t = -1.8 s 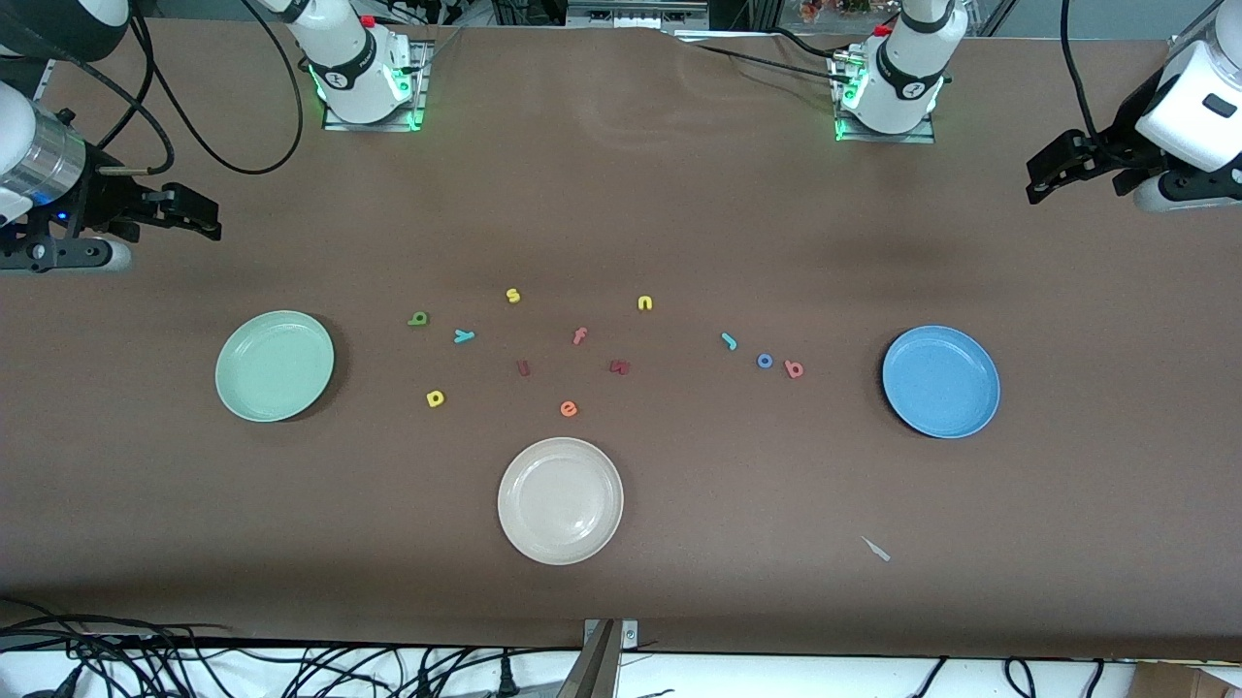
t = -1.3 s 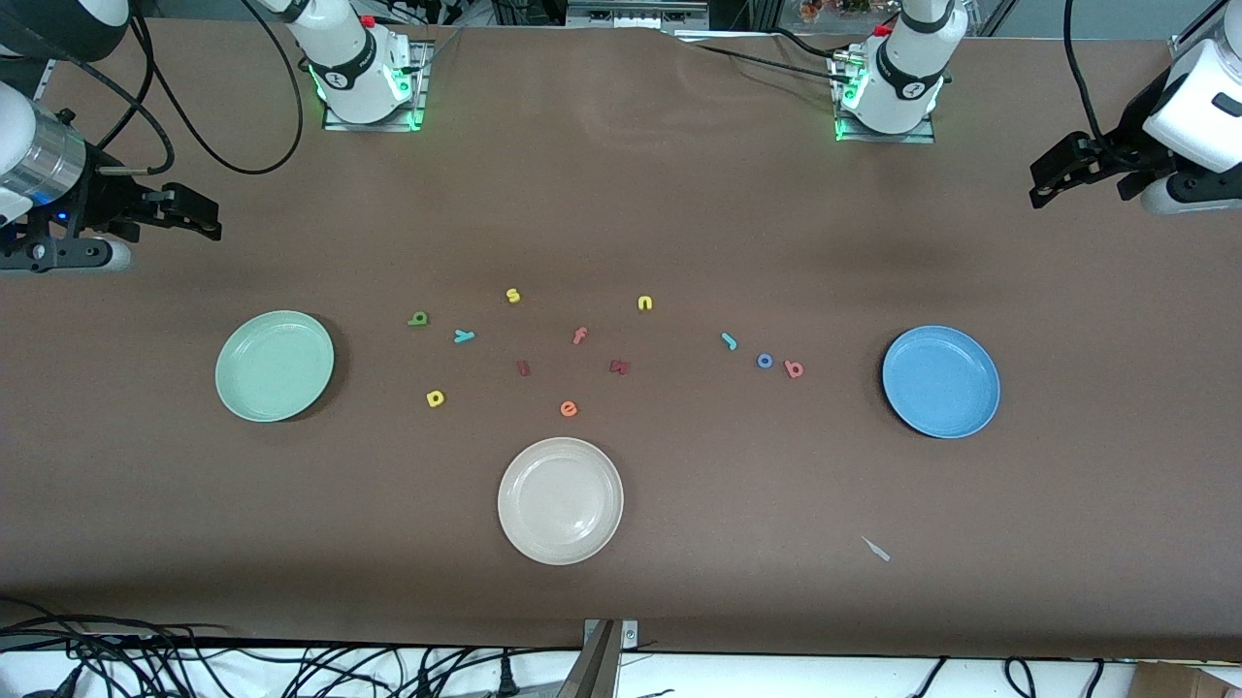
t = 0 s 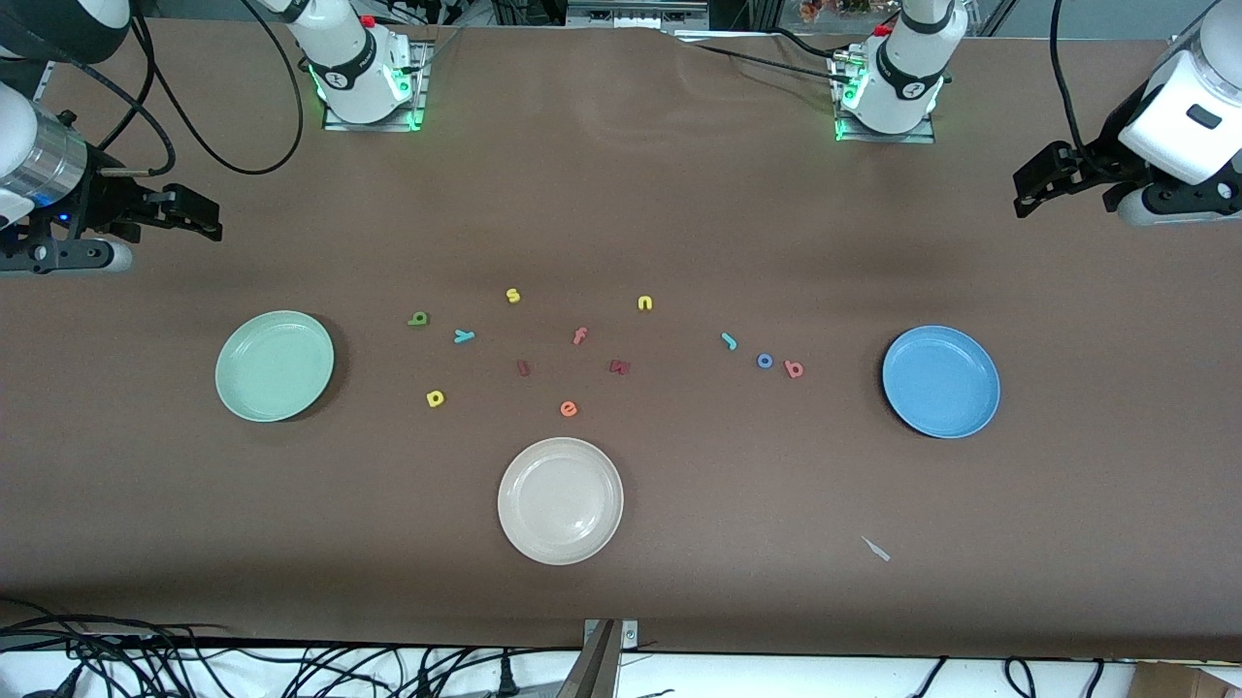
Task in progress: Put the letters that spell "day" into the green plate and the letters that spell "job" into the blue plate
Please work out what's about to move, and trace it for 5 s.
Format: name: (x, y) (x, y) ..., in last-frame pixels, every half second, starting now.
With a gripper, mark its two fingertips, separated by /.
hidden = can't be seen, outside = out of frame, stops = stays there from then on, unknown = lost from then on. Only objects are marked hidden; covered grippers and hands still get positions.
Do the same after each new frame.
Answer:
robot's left gripper: (1021, 208)/(1102, 203) (988, 219)/(1067, 219) (964, 262)/(1034, 269) (902, 301)/(965, 310) (827, 322)/(883, 335) (813, 331)/(865, 343) (782, 355)/(830, 368) (778, 360)/(817, 371) (778, 361)/(814, 371) (783, 363)/(808, 370) (790, 366)/(804, 370)
robot's right gripper: (143, 237)/(217, 235) (144, 237)/(217, 235) (153, 245)/(226, 243) (182, 257)/(250, 254) (216, 271)/(283, 268) (288, 284)/(350, 284) (336, 298)/(393, 299) (363, 308)/(415, 309) (377, 313)/(428, 317) (390, 330)/(440, 338) (398, 327)/(445, 347)

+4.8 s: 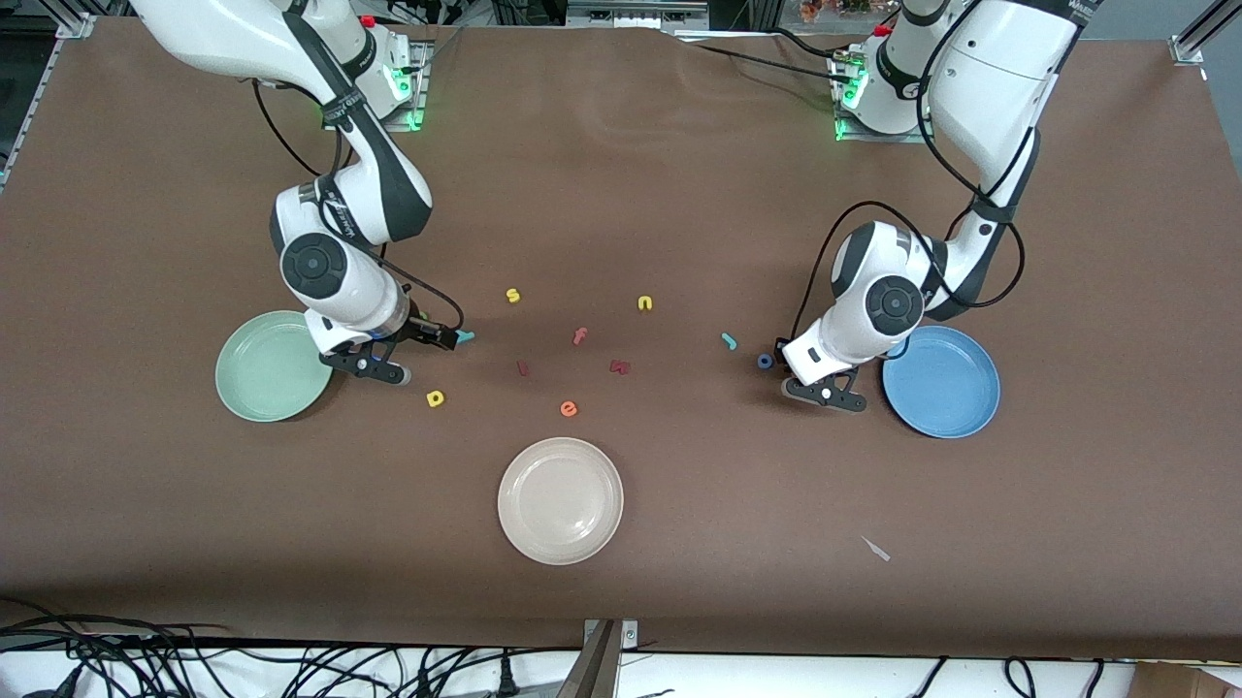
robot's left gripper: (787, 365)/(806, 370) (793, 369)/(807, 373) (869, 364)/(885, 367) (947, 353)/(962, 357) (950, 362)/(969, 368) (916, 365)/(948, 376) (818, 350)/(853, 360) (757, 341)/(792, 348) (746, 351)/(780, 357) (749, 359)/(773, 363) (761, 369)/(775, 372)
robot's right gripper: (395, 331)/(444, 344) (399, 322)/(445, 345) (405, 315)/(449, 336) (392, 313)/(435, 329) stops

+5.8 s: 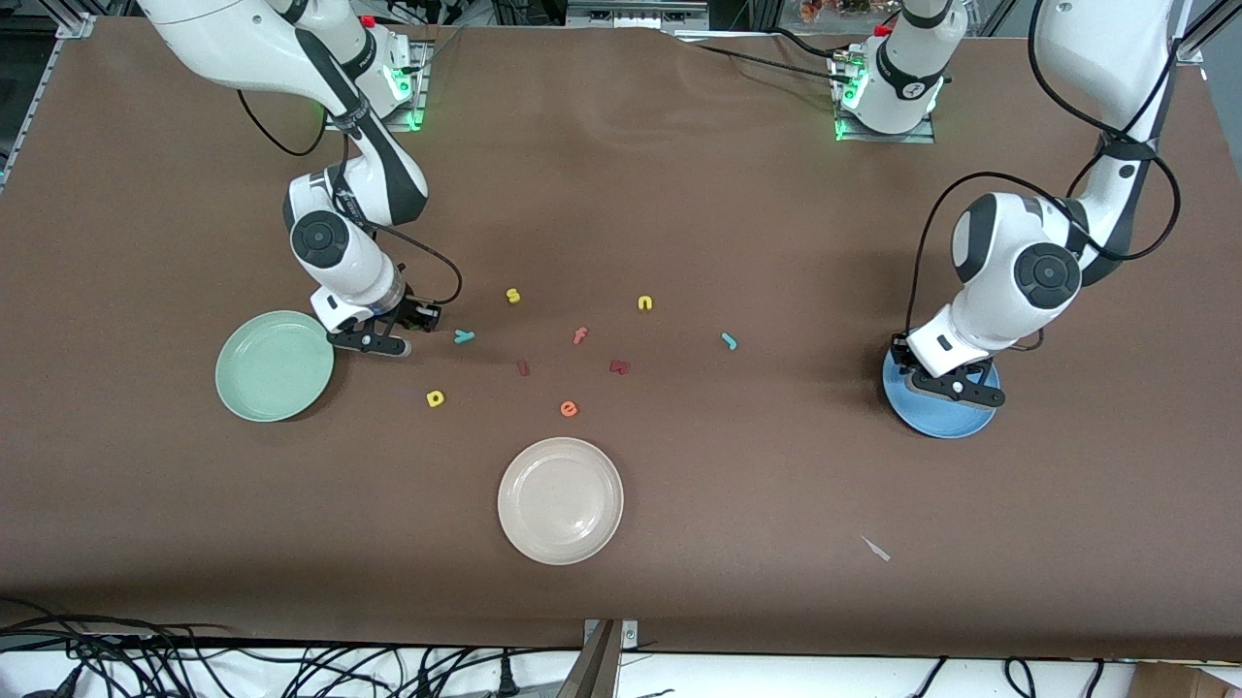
robot's left gripper: (902, 368)/(917, 371) (924, 375)/(939, 379) (926, 380)/(947, 386) (901, 379)/(931, 389) (766, 342)/(802, 350) (731, 327)/(768, 328) (710, 334)/(744, 332) (714, 337)/(737, 335) (725, 342)/(731, 341) (780, 366)/(786, 365) (881, 376)/(887, 377)
robot's right gripper: (409, 325)/(426, 328) (398, 331)/(416, 333) (333, 347)/(352, 347) (270, 366)/(290, 363) (263, 377)/(302, 371) (299, 379)/(352, 372) (360, 380)/(413, 372) (407, 392)/(457, 380) (415, 407)/(464, 390) (412, 414)/(456, 396) (415, 412)/(449, 399)

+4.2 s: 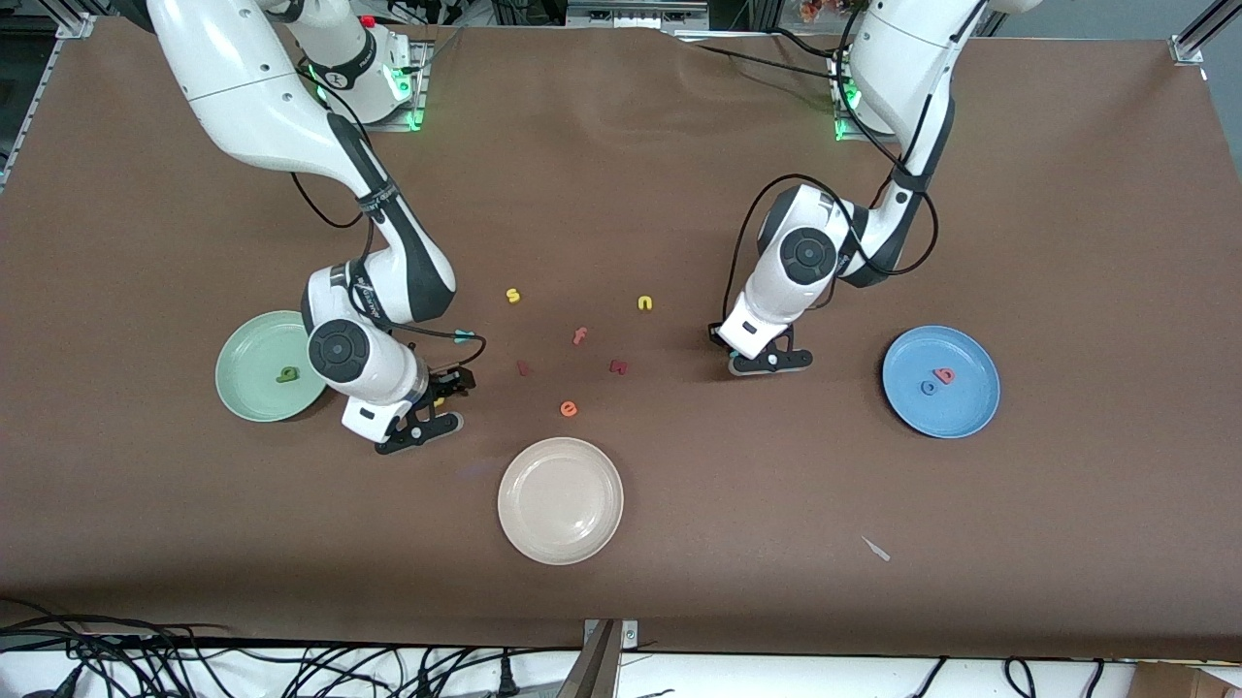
yellow letter a: (435, 397) (435, 397) (435, 397) (435, 397) (435, 397) (435, 397) (430, 397) hidden hidden (297, 353) hidden
robot's left gripper: (730, 345)/(736, 345) (844, 381)/(851, 381) (895, 377)/(901, 378) (899, 377)/(915, 380) (897, 362)/(945, 372) (940, 339)/(995, 351) (1005, 255)/(1072, 274) (1044, 204)/(1120, 214) (1042, 203)/(1118, 204) (1035, 201)/(1111, 201) (1030, 189)/(1105, 188)
robot's right gripper: (414, 409)/(462, 392) (413, 414)/(454, 398) (415, 412)/(448, 399) (418, 410)/(446, 399) (420, 407)/(443, 397) (425, 404)/(441, 398) (420, 400)/(435, 395) (362, 390)/(378, 385) (290, 360)/(306, 356) (250, 349)/(287, 341) (308, 338)/(363, 336)

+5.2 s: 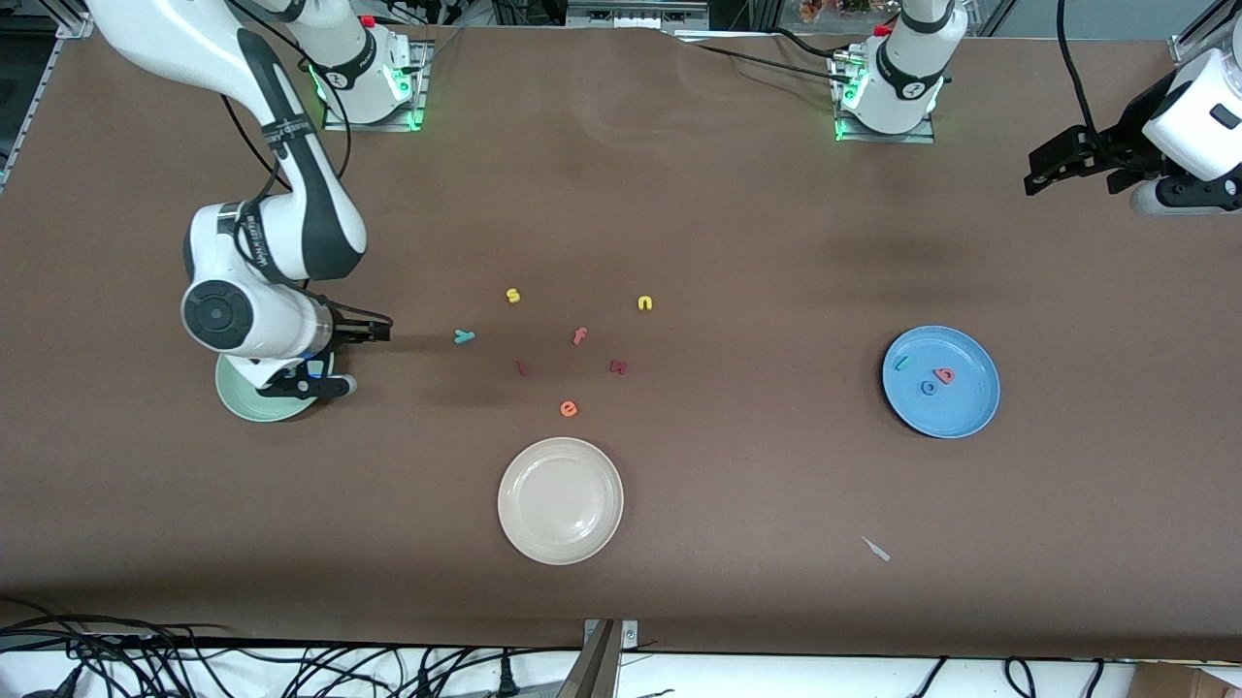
robot's right gripper: (325, 334)/(379, 335) (382, 324)/(434, 335) (420, 322)/(468, 334) (446, 320)/(494, 329) (443, 325)/(489, 334) (448, 330)/(486, 337) (449, 334)/(480, 340) stops

